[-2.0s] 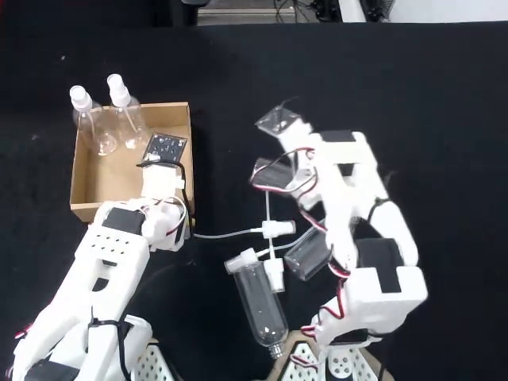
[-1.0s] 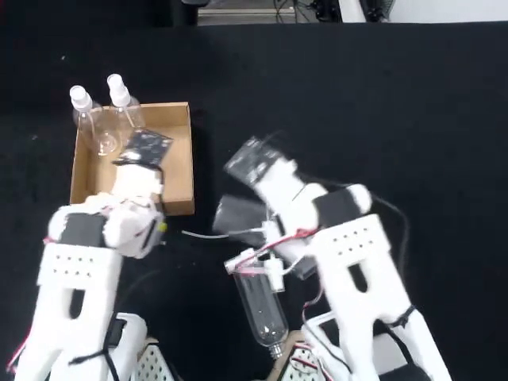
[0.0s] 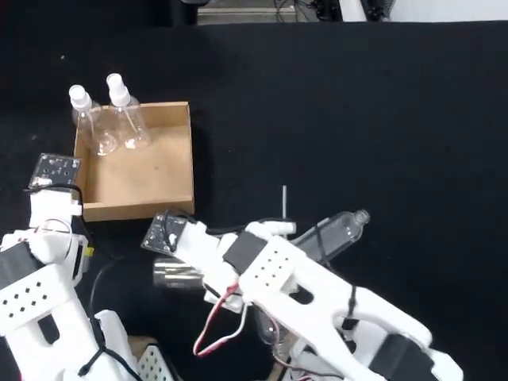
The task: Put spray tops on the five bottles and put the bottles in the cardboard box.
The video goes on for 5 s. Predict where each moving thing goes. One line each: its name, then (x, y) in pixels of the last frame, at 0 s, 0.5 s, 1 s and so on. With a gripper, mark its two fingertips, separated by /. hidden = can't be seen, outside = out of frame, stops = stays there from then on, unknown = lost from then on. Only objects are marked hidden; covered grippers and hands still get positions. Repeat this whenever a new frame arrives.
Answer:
clear plastic bottle: (199, 276) (198, 286) (198, 284) (200, 285) (200, 286) (199, 282) (198, 280) (178, 258) (134, 226) (105, 214) (102, 217)
clear plastic bottle: (268, 309) (278, 310) (286, 307) (292, 303) (291, 298) stops
clear plastic bottle: (329, 240) (329, 240) (347, 229) (359, 219) stops
white spray top with tube: (286, 256) (286, 256) (312, 255) (317, 255) stops
left gripper: (70, 246)/(82, 248) (113, 240)/(125, 246) (115, 242)/(126, 248) (172, 263)/(171, 301) (192, 266)/(189, 317) (190, 266)/(192, 308) (188, 265)/(194, 301) (166, 245)/(182, 276) (118, 220)/(148, 240) (88, 211)/(125, 223) (84, 211)/(122, 223)
right gripper: (218, 294)/(219, 259) (228, 313)/(240, 268) (253, 294)/(272, 255) (308, 259)/(338, 233) (328, 243)/(359, 218) (330, 241)/(361, 216) (330, 241)/(361, 216) (309, 244)/(339, 219) (263, 264)/(286, 234) (237, 276)/(248, 241) (236, 272)/(246, 237)

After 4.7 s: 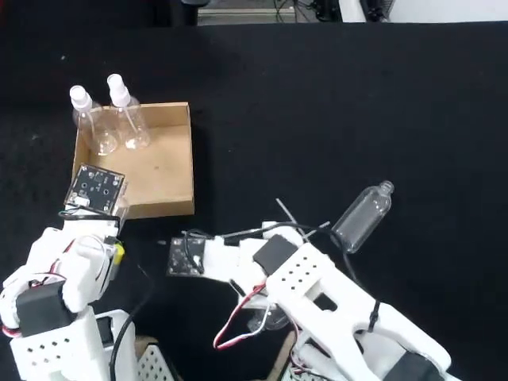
clear plastic bottle: (102, 217) (102, 217) (102, 217) (102, 217) (102, 217) (102, 217) (102, 217) (102, 217) (102, 217) (118, 212) (198, 191)
clear plastic bottle: (362, 217) (362, 217) (362, 217) (362, 217) (362, 217) (363, 218) (365, 220) (367, 221) (369, 222) (371, 222) hidden
white spray top with tube: (260, 249) (259, 247) (257, 245) (256, 243) (256, 242) hidden hidden hidden hidden hidden (317, 138)
left gripper: (84, 211)/(121, 223) (84, 211)/(122, 223) (85, 211)/(122, 223) (85, 211)/(122, 223) (85, 211)/(122, 223) (85, 211)/(122, 223) (85, 211)/(122, 223) (85, 211)/(122, 223) (85, 211)/(122, 223) (101, 206)/(137, 220) (179, 179)/(210, 206)
right gripper: (235, 276)/(242, 240) (237, 270)/(248, 236) (239, 263)/(254, 232) (237, 261)/(252, 230) (230, 266)/(238, 233) (228, 266)/(232, 235) (230, 262)/(232, 236) (233, 258)/(232, 238) (241, 241)/(244, 223) (259, 201)/(271, 187) (302, 106)/(331, 103)

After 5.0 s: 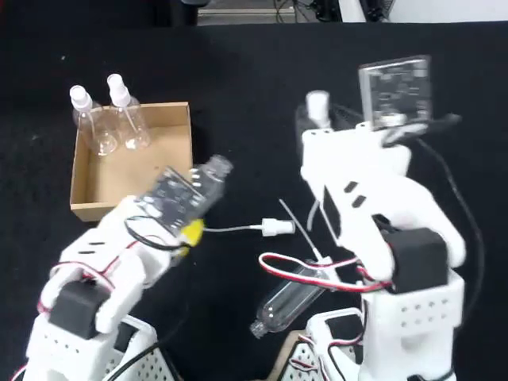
clear plastic bottle: (198, 191) (207, 183) (217, 175) (226, 167) (217, 158) (208, 150) (201, 144) stops
white spray top with tube: (317, 138) (328, 122) (340, 106) (352, 90) (316, 81) (281, 72) (241, 62) (194, 47) (187, 33) (194, 38) (187, 50)
left gripper: (179, 179)/(210, 206) (190, 171)/(221, 196) (201, 162)/(232, 186) (211, 153)/(244, 176) (203, 148)/(239, 166) (195, 142)/(234, 155) (188, 138)/(230, 147) stops
right gripper: (302, 106)/(331, 103) (315, 87)/(347, 85) (328, 68)/(363, 67) (341, 49)/(379, 49) (299, 45)/(348, 41) (256, 40)/(316, 33) (210, 33)/(274, 21) (161, 17)/(208, 0) (151, 0)/(198, 0) (166, 6)/(204, 0) (156, 30)/(193, 11)

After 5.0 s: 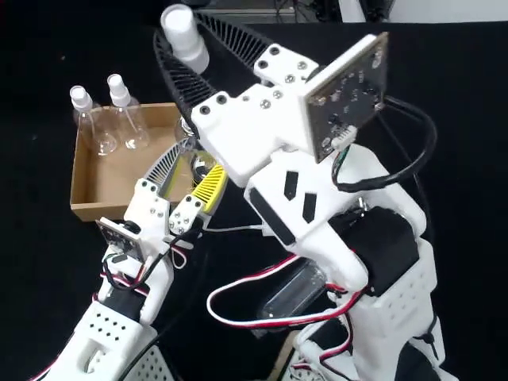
clear plastic bottle: (201, 144) hidden hidden (172, 136) (129, 125) hidden hidden hidden hidden hidden hidden
white spray top with tube: (187, 50) (189, 97) (191, 117) (160, 110) (113, 96) hidden hidden hidden hidden hidden hidden
left gripper: (188, 138)/(230, 147) (188, 138)/(230, 147) (188, 138)/(230, 147) (162, 134)/(203, 138) (122, 127)/(162, 124) outside outside outside outside outside outside
right gripper: (156, 30)/(193, 11) (149, 59)/(185, 30) (215, 79)/(248, 53) (302, 113)/(332, 99) (305, 164)/(333, 158) (265, 191)/(293, 182) (263, 196)/(291, 187) stops

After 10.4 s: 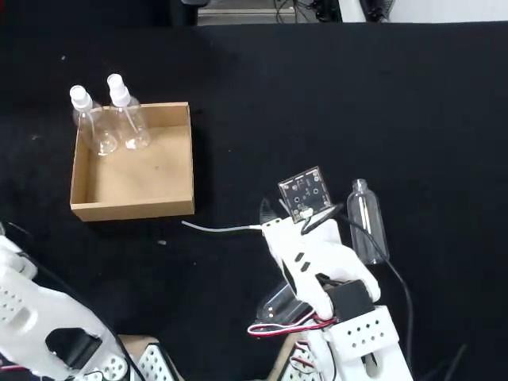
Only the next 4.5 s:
clear plastic bottle: hidden hidden (60, 159) (112, 154) (150, 150) (157, 148) (163, 144) (162, 141) (164, 137) (161, 137)
white spray top with tube: hidden hidden (50, 134) (105, 132) (145, 131) (150, 131) (156, 126) (156, 123) (158, 120) (155, 119)
left gripper: outside outside (31, 132)/(79, 121) (88, 127)/(137, 122) (130, 125)/(178, 123) (136, 128)/(183, 123) (144, 124)/(188, 122) (146, 121)/(186, 121) (148, 118)/(187, 117) (144, 117)/(183, 117)

